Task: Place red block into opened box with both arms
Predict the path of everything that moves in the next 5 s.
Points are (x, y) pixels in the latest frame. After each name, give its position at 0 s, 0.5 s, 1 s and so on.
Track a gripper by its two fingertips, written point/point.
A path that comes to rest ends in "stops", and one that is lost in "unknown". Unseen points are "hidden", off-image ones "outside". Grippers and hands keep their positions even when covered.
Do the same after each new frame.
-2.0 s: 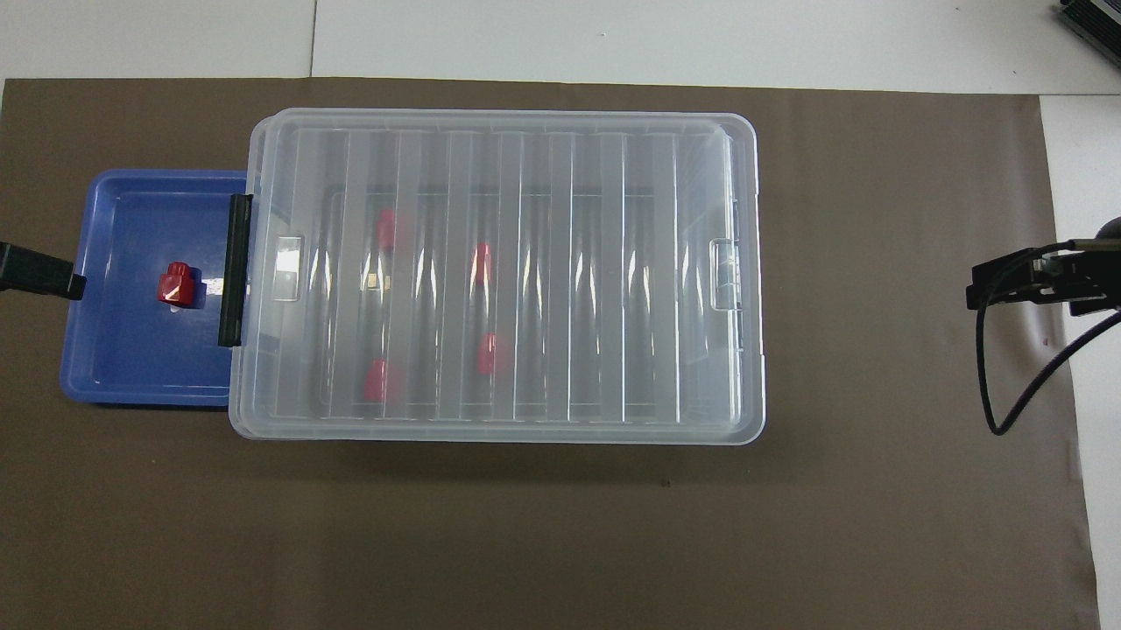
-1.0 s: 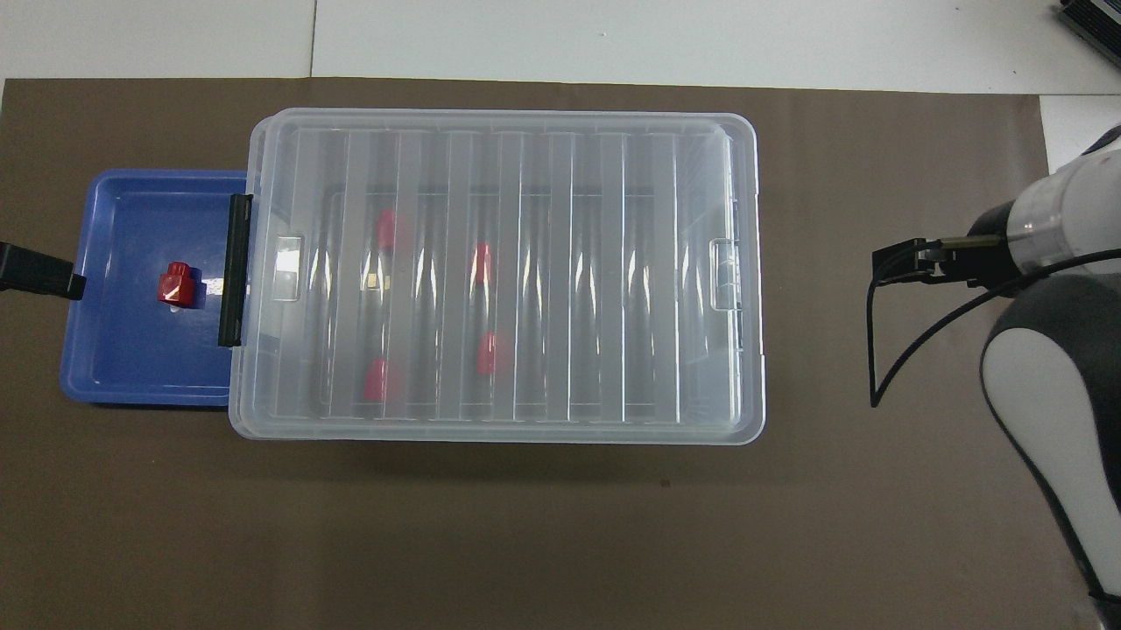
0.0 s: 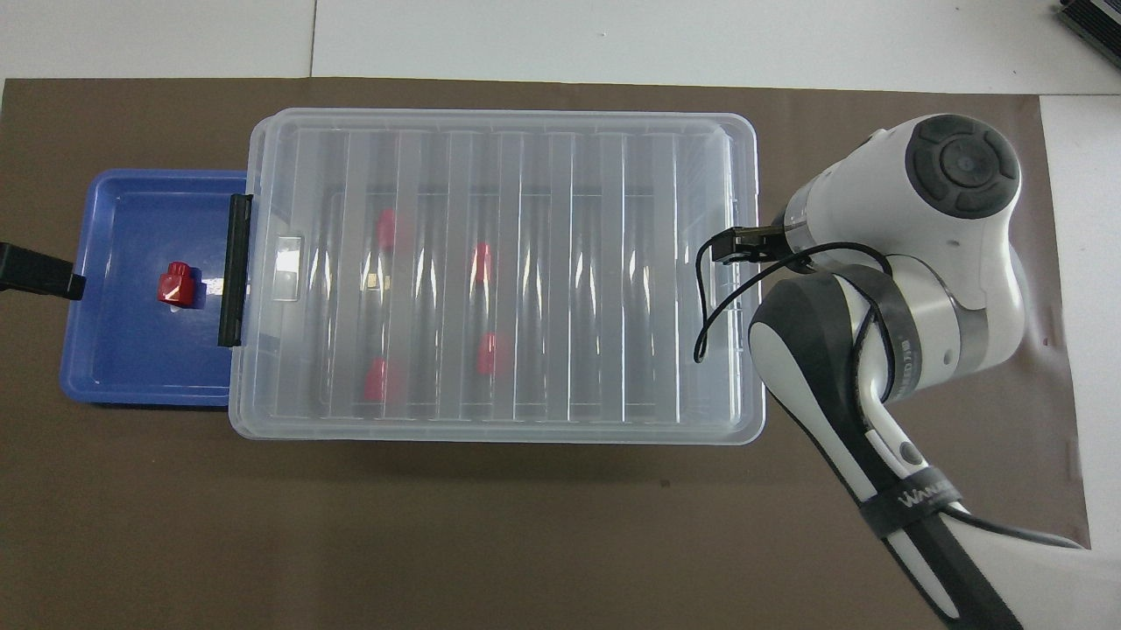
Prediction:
clear ribbed plastic lid: (503, 275) (509, 275) (542, 275) (586, 275) (619, 275) (647, 277) (671, 277) (694, 278) stops
robot's left gripper: (69, 286)/outside (69, 286)/outside (68, 286)/outside (68, 286)/outside (64, 286)/outside (61, 287)/outside (97, 254)/(7, 250) (138, 270)/(61, 272) (157, 291)/(86, 295) (178, 295)/(111, 298) (189, 290)/(125, 290)
robot's right gripper: (802, 254)/(730, 255) (822, 253)/(749, 253) (854, 254)/(779, 255) (897, 251)/(821, 254) (934, 250)/(856, 255) (958, 248)/(880, 256) (984, 247)/(904, 257) (1012, 248)/(930, 259) (1013, 246)/(931, 257) (1024, 229)/(935, 238) (1065, 275)/(968, 266)

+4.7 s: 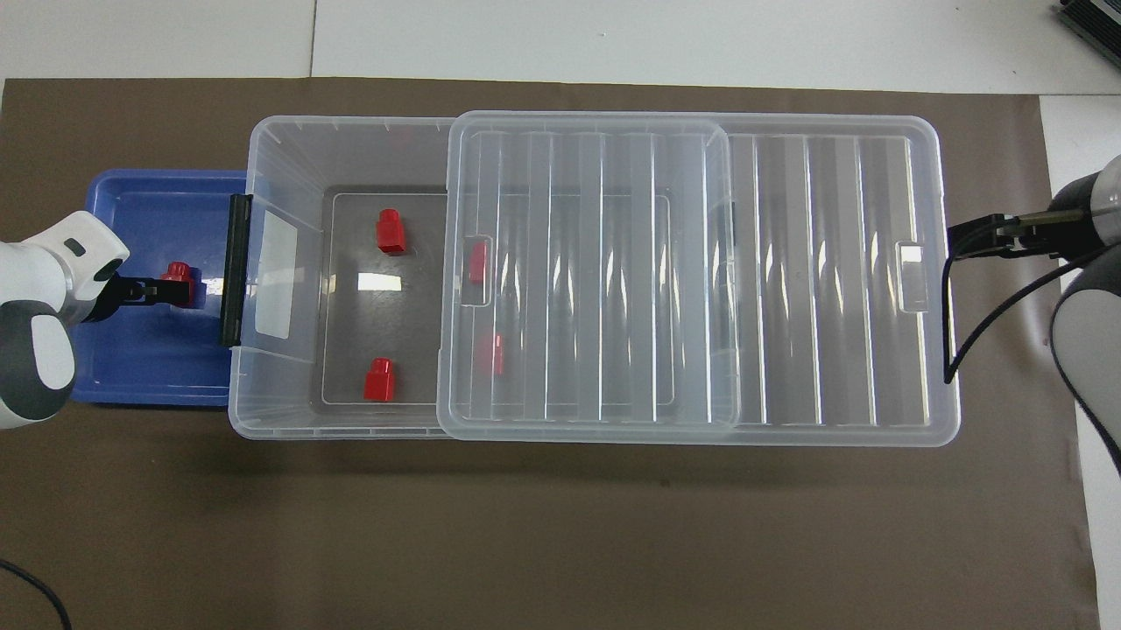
red block: (177, 285) (175, 284) (165, 279) (132, 263) (145, 257) (282, 249) (353, 259) (382, 280) (393, 291) stops
robot's left gripper: (179, 290)/(113, 291) (196, 290)/(136, 290) (182, 290)/(159, 290) (119, 266)/(93, 266) (173, 259)/(143, 264) (294, 241)/(265, 250) (363, 257)/(337, 263) (386, 281)/(362, 285) (402, 294)/(379, 297) (404, 297)/(382, 301) (417, 285)/(357, 295)
robot's right gripper: (1051, 248)/(957, 250) (1062, 289)/(968, 275) (1062, 309)/(968, 295) stops

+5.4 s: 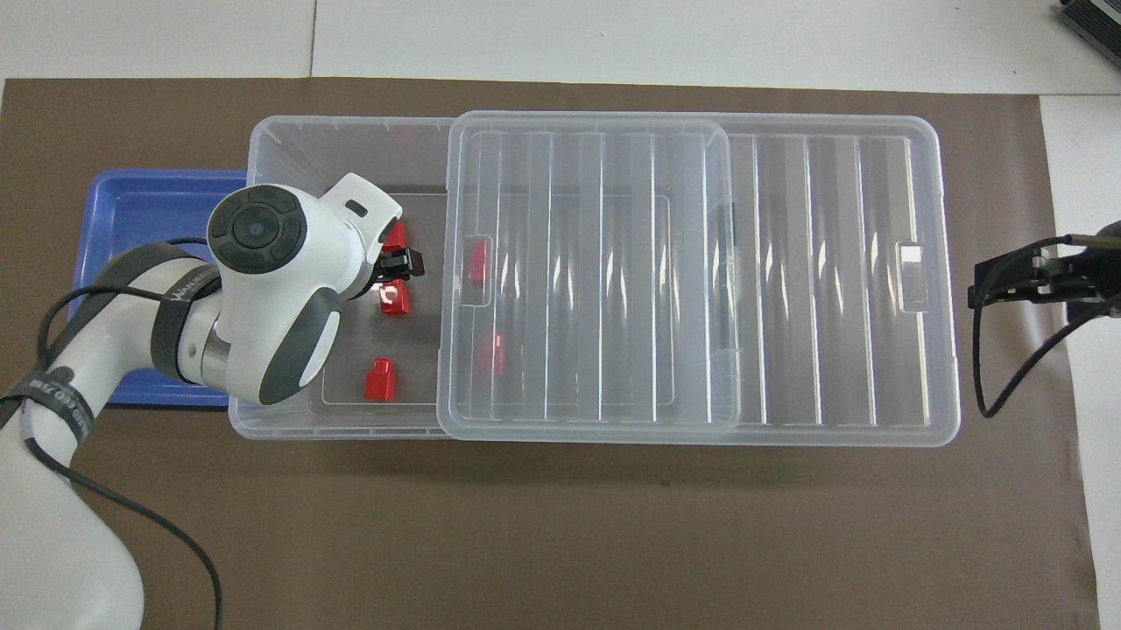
clear ribbed plastic lid: (697, 278) (697, 278) (697, 278) (697, 278) (697, 278) (697, 278) (697, 278) (697, 278) (691, 278) (648, 277) (585, 277)
robot's left gripper: (401, 269)/(335, 281) (368, 257)/(294, 271) (244, 245)/(153, 257) (177, 274)/(77, 282) (150, 284)/(49, 280) (140, 296)/(37, 293) (132, 298)/(31, 297) (114, 298)/(12, 299) (109, 300)/(7, 298) (109, 300)/(7, 297) (127, 298)/(31, 297)
robot's right gripper: (1068, 311)/(975, 298) (1068, 311)/(975, 298) (1068, 309)/(975, 296) (1068, 308)/(975, 295) (1068, 308)/(975, 295) (1066, 296)/(977, 286) (1038, 265)/(1019, 266) (970, 243)/(969, 243) (934, 234)/(933, 234) (889, 230)/(888, 230) (833, 234)/(833, 234)

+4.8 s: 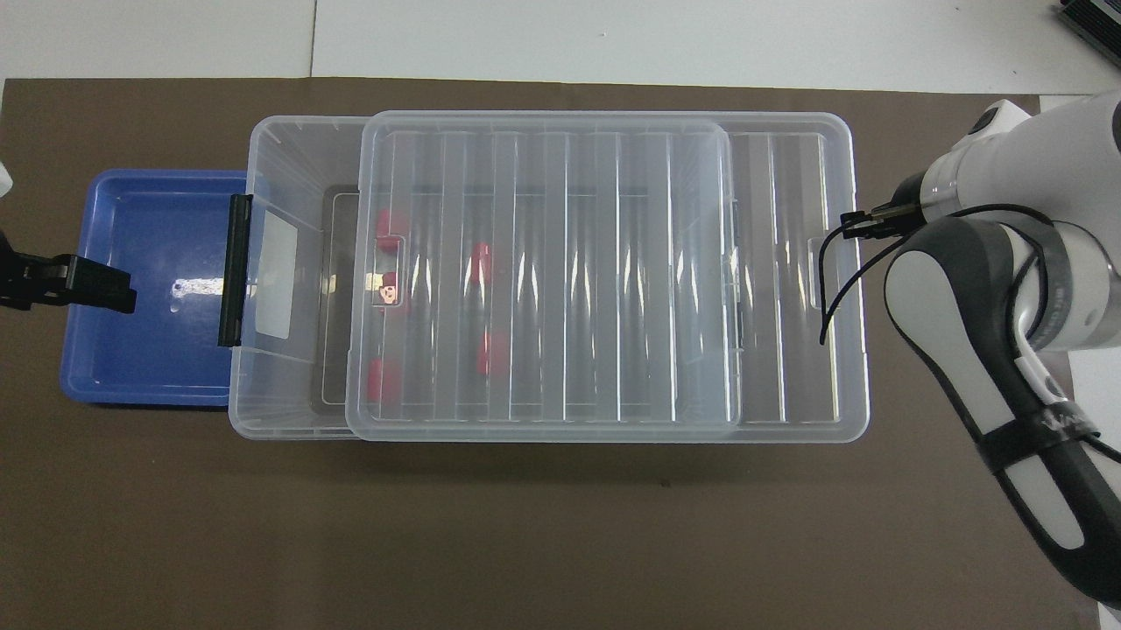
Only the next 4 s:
clear ribbed plastic lid: (608, 277) (549, 277) (524, 277) (507, 277) stops
robot's right gripper: (853, 231)/(853, 232) (797, 239)/(796, 239) (771, 243)/(771, 243) (762, 246)/(762, 246) (831, 230)/(799, 232) (974, 239)/(890, 236) (1071, 304)/(974, 294) stops

